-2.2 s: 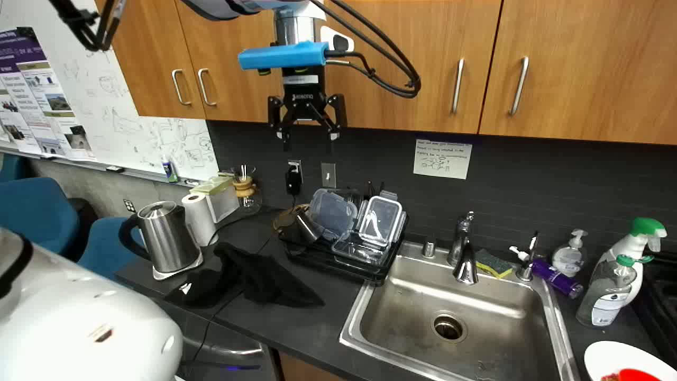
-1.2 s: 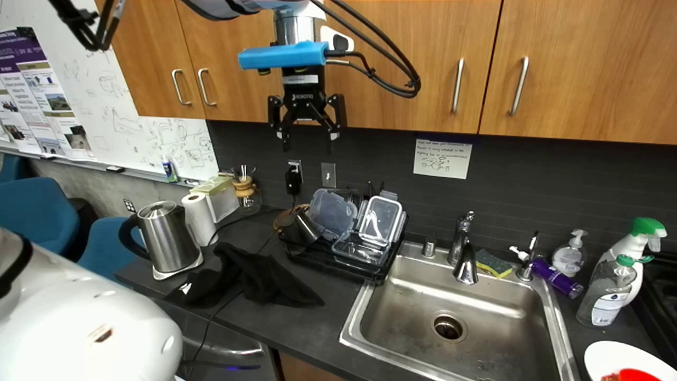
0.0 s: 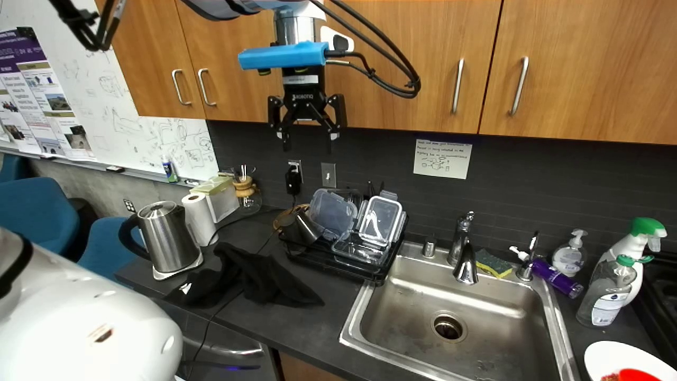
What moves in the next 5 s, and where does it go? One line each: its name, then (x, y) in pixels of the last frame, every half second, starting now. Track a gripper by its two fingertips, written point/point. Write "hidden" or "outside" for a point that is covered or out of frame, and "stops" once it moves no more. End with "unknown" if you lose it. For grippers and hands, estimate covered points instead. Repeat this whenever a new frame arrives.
gripper: (330, 154)/(290, 152) (330, 154)/(290, 152) (329, 154)/(290, 153) (310, 155)/(271, 156) (288, 169)/(249, 172) (285, 183)/(247, 186) (281, 195)/(245, 197) (285, 184)/(253, 190) (285, 175)/(257, 184) (276, 187)/(249, 197) (272, 191)/(245, 200)

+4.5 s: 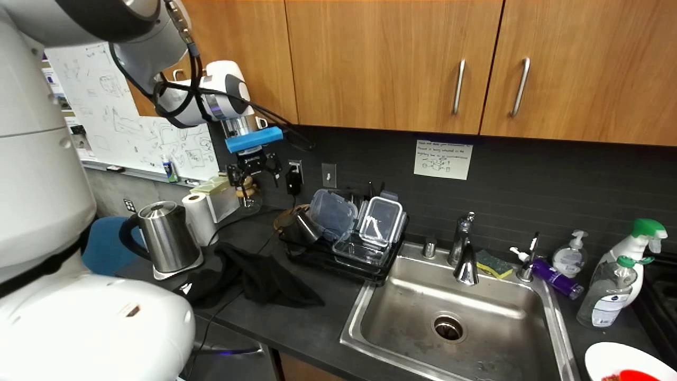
gripper: (276, 188)/(248, 198) (272, 192)/(245, 201) (289, 205)/(258, 212) (296, 208)/(264, 213) (296, 208)/(264, 213) (296, 208)/(264, 214) (296, 209)/(265, 215) (289, 214)/(260, 221) (279, 216)/(252, 225) (277, 216)/(251, 226) (273, 224)/(243, 230)

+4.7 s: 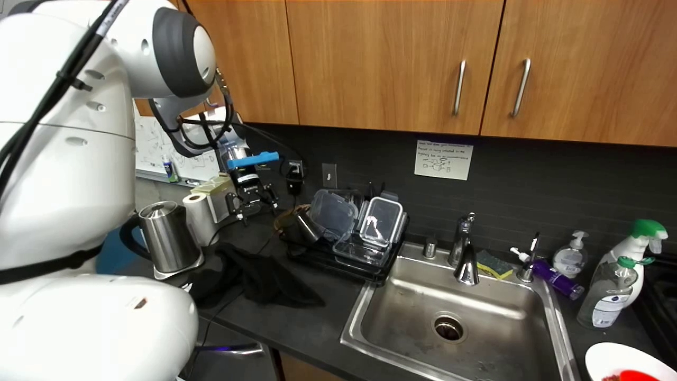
gripper: (275, 218)/(248, 226) (276, 225)/(247, 231) (294, 216)/(272, 229) (286, 178)/(267, 194) (283, 177)/(264, 194) (283, 177)/(264, 194) (283, 177)/(264, 194) (277, 183)/(259, 200) (262, 197)/(242, 214) (256, 205)/(233, 223) (255, 206)/(233, 224)

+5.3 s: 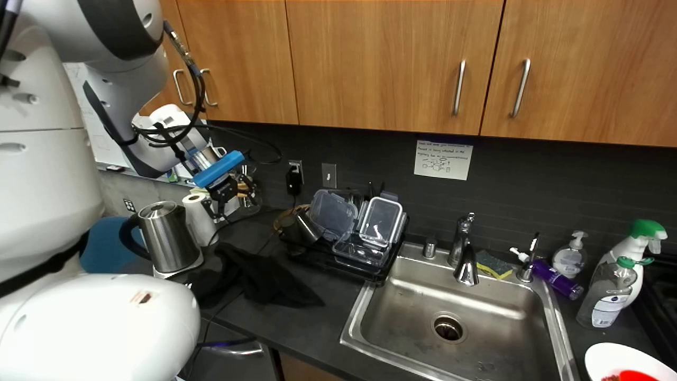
gripper: (255, 206)/(233, 224) (255, 206)/(233, 224) (258, 211)/(236, 228) (258, 219)/(236, 236) (250, 224)/(229, 240) (238, 230)/(216, 247) (244, 242)/(222, 258) stops

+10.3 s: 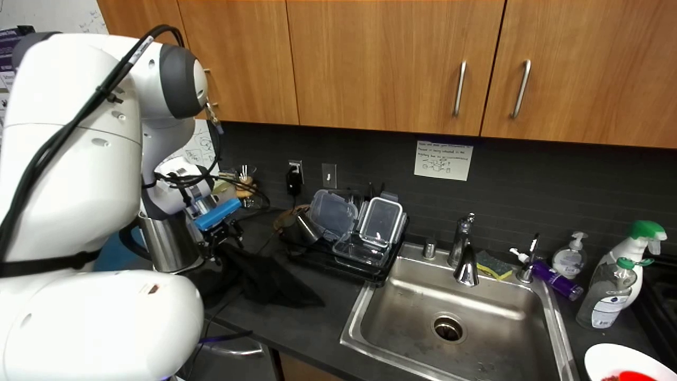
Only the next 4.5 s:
gripper: (242, 248)/(221, 264) (237, 256)/(228, 263) (228, 261)/(226, 262) (231, 261)/(229, 262) (240, 266)/(238, 267) (241, 269)/(240, 270) (241, 271)/(240, 272) (246, 262)/(244, 263) (249, 251)/(248, 253) (251, 257)/(250, 258)

